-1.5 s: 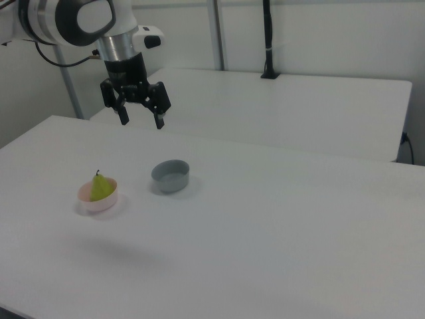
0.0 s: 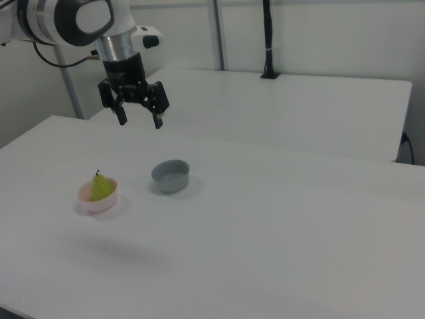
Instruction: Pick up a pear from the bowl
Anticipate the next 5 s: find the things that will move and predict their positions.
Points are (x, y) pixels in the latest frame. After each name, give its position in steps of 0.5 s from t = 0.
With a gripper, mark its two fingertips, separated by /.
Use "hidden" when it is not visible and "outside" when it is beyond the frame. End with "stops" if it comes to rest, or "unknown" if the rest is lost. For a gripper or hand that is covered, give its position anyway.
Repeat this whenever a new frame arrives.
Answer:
green pear: (101, 190) (101, 190) (101, 190) (101, 190) (101, 190) (101, 190) (100, 190) (99, 184) (97, 174) (104, 163) (130, 151)
gripper: (159, 127)/(127, 124) (161, 133)/(124, 135) (147, 138)/(109, 139) (125, 138)/(90, 134) (103, 152)/(75, 147) (111, 173)/(84, 169) (109, 185)/(86, 183) (105, 185)/(93, 184) (103, 176)/(91, 175) (102, 153)/(89, 151) (116, 137)/(102, 136)

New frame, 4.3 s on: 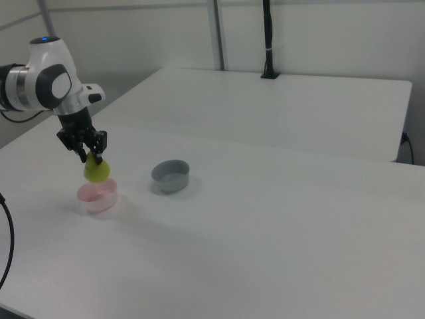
green pear: (96, 167) (121, 155) (146, 143) (190, 155) (228, 180) (240, 203) (252, 227) (256, 233) stops
gripper: (100, 163)/(87, 162) (109, 140)/(95, 139) (139, 129)/(123, 128) (195, 140)/(177, 139) (252, 182)/(233, 180) (265, 207)/(247, 205) (264, 226)/(247, 223) (266, 227)/(246, 224) (267, 214)/(232, 207) (224, 173)/(190, 161) (159, 134)/(130, 121)

